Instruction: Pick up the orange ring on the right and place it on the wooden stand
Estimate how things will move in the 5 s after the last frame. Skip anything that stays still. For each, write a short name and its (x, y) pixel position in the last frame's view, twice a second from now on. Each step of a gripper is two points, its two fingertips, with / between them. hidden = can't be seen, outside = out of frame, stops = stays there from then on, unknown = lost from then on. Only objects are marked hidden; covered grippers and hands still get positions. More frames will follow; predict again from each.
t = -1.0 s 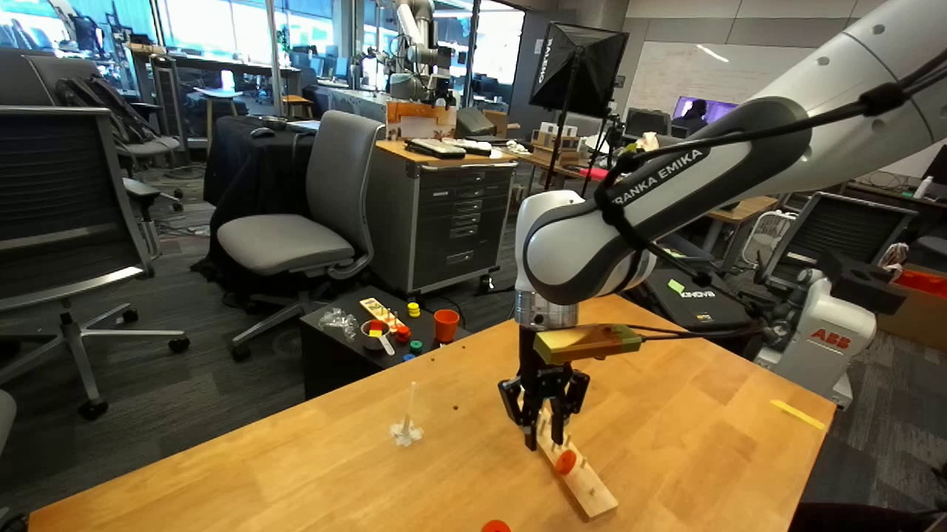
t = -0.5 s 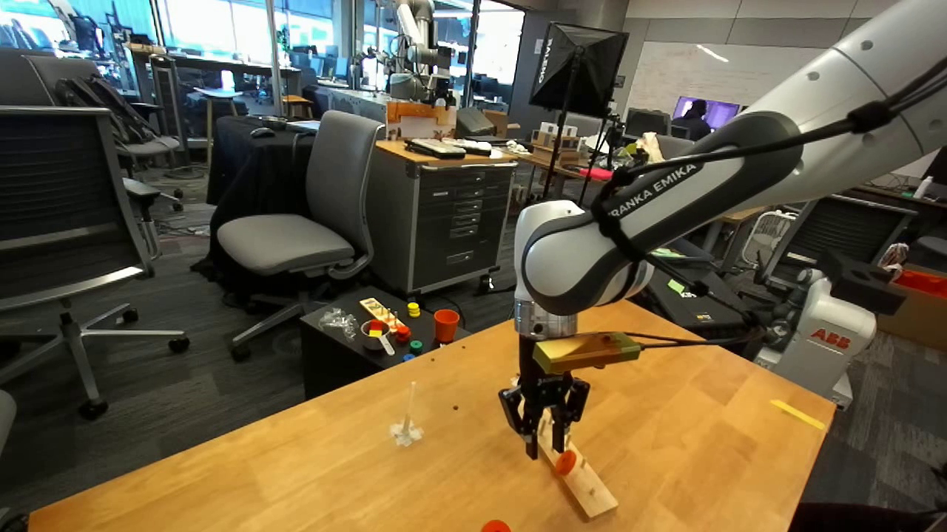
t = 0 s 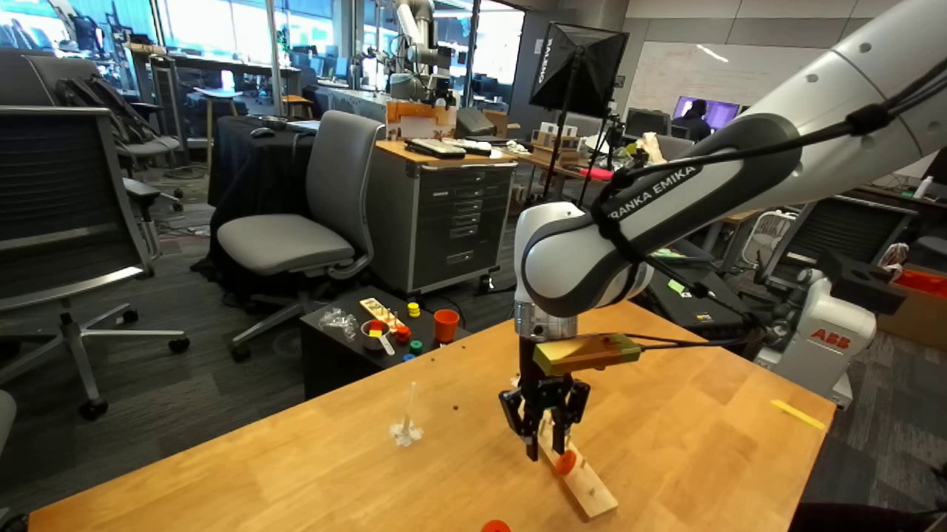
gripper: (558, 452)/(534, 458) (559, 452)/(534, 458) (560, 456)/(536, 462) (562, 457)/(537, 463) (562, 457)/(537, 463) (564, 458)/(540, 464) (565, 457)/(540, 463) (569, 458)/(544, 463) (572, 456)/(547, 461) (577, 458)/(552, 462) (588, 460)/(562, 463)

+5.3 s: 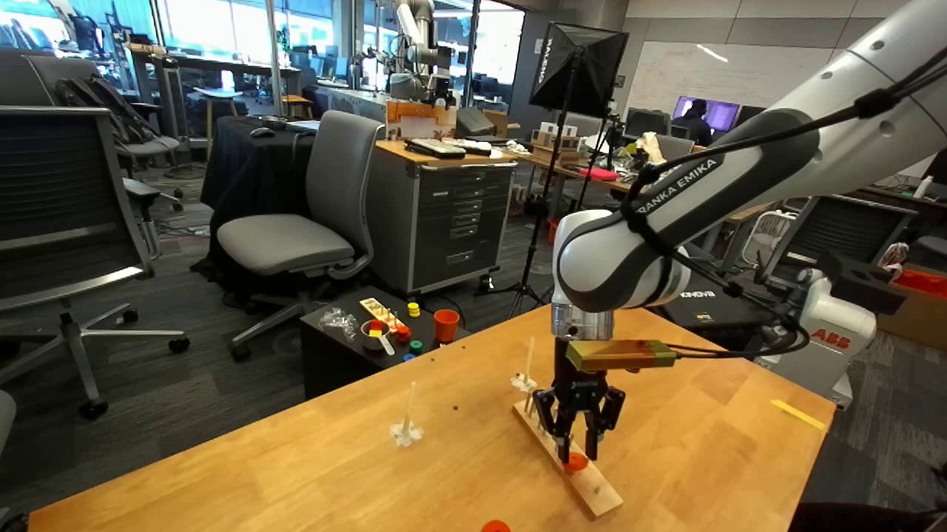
gripper: (591, 458)/(566, 461) (589, 457)/(564, 460) (582, 457)/(556, 461) (581, 459)/(555, 463) (585, 467)/(559, 471) (587, 470)/(561, 474) (574, 402)/(550, 406) (579, 325)/(557, 328) (573, 297)/(550, 300) stops

